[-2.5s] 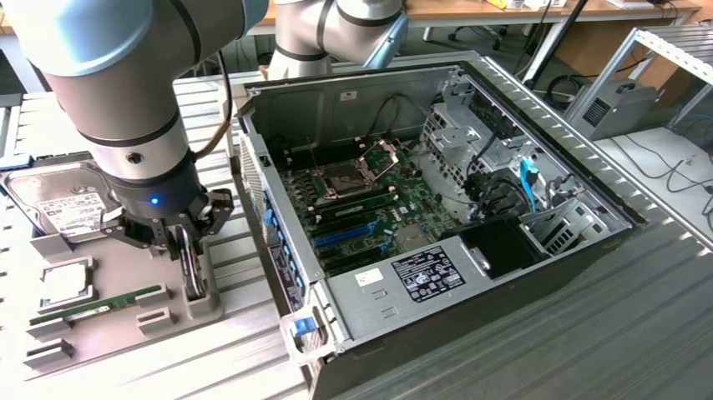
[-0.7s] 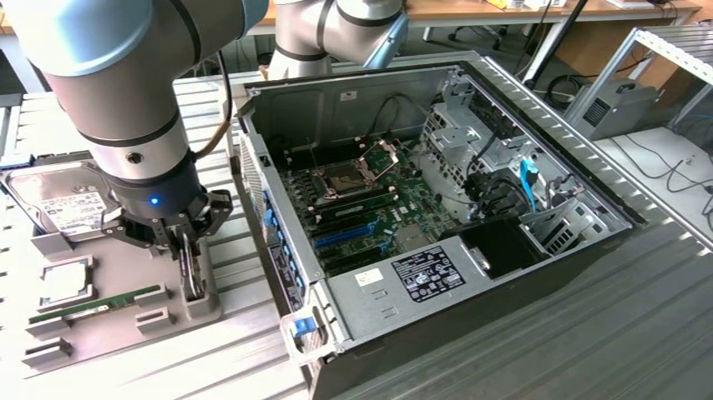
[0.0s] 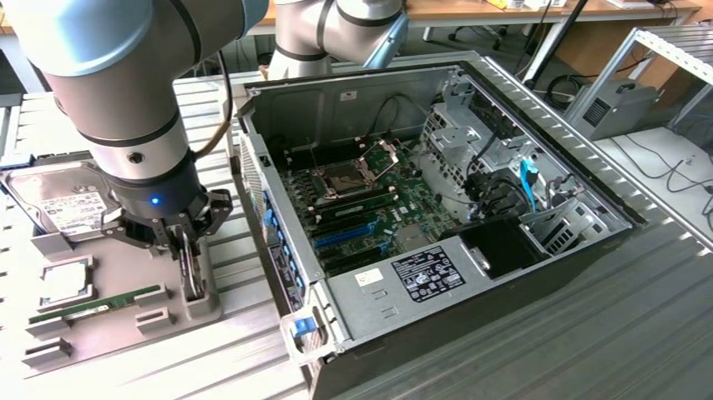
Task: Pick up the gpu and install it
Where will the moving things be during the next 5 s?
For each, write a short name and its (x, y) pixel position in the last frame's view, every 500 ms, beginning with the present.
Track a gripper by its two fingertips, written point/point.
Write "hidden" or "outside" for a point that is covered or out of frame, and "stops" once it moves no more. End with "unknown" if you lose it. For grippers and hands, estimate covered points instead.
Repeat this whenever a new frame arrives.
graphics card: (187, 256) (188, 255) (188, 254) (188, 254) (188, 252) (186, 250) (184, 244) (181, 238) (178, 232) (174, 223) (170, 214)
gripper: (196, 247)/(182, 250) (196, 247)/(181, 251) (196, 247)/(181, 251) (196, 247)/(181, 251) (195, 245)/(180, 249) (194, 241)/(179, 245) (192, 235)/(177, 239) (189, 229)/(174, 233) (186, 220)/(170, 224) (183, 211)/(167, 215) (180, 201)/(163, 205)

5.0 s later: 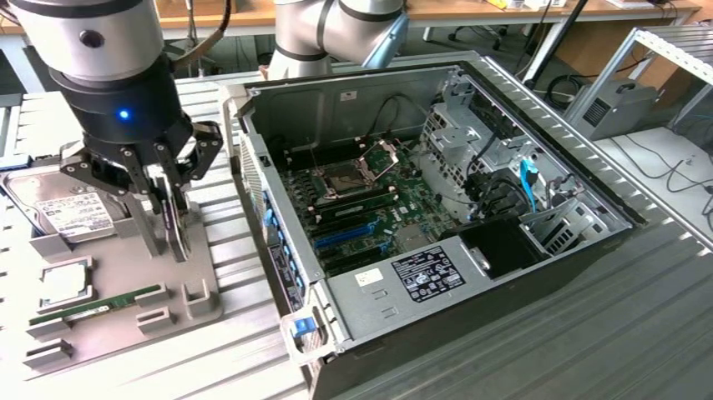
graphics card: (170, 214) (166, 203) (163, 192) (159, 182) (155, 171) (151, 159) (148, 148) (144, 136) (142, 128) stops
gripper: (180, 201)/(163, 205) (176, 190)/(158, 194) (172, 179)/(154, 183) (169, 169)/(150, 173) (166, 160)/(146, 164) (161, 145)/(140, 149) (156, 130)/(134, 134) (153, 122)/(131, 126) (151, 118)/(129, 121) stops

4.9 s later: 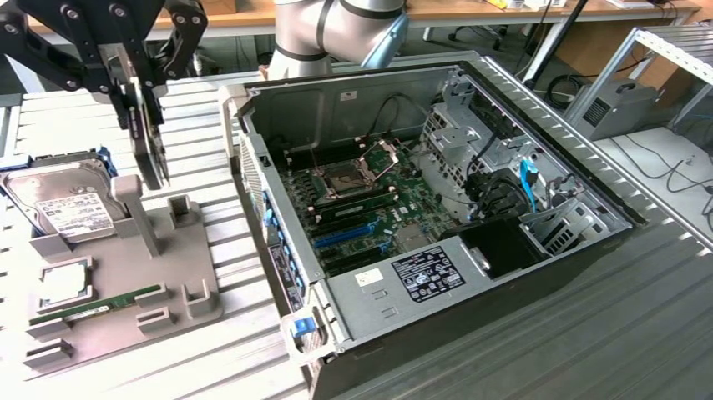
graphics card: (144, 127) (158, 123) (179, 120) (202, 117) (222, 114) (243, 111) (261, 108) (280, 106) (298, 103) (316, 100) (333, 97)
gripper: (154, 116)/(132, 119) (169, 113)/(147, 116) (187, 110)/(166, 113) (209, 107)/(188, 110) (231, 104)/(211, 107) (248, 101)/(229, 104) (263, 99)/(245, 101) (283, 96)/(265, 98) (301, 93)/(284, 95) (323, 89)/(307, 92) (338, 87)/(322, 89)

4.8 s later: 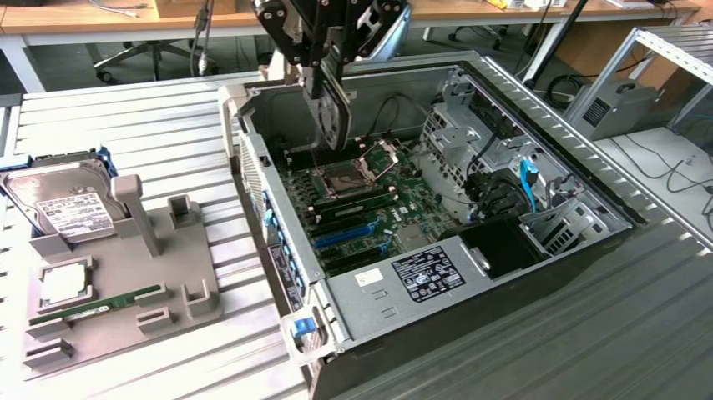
graphics card: (326, 98) (343, 95) (358, 93) (371, 90) (380, 88) (388, 87) (400, 85) (411, 83) (418, 81) (426, 80) (432, 78)
gripper: (333, 88)/(317, 90) (346, 85)/(331, 88) (365, 82)/(350, 84) (377, 79)/(363, 81) (388, 77)/(374, 79) (396, 75)/(383, 77) (407, 74)/(394, 76) (418, 72)/(405, 74) (425, 71)/(412, 73) (432, 70)/(420, 71) (443, 68)/(431, 70)

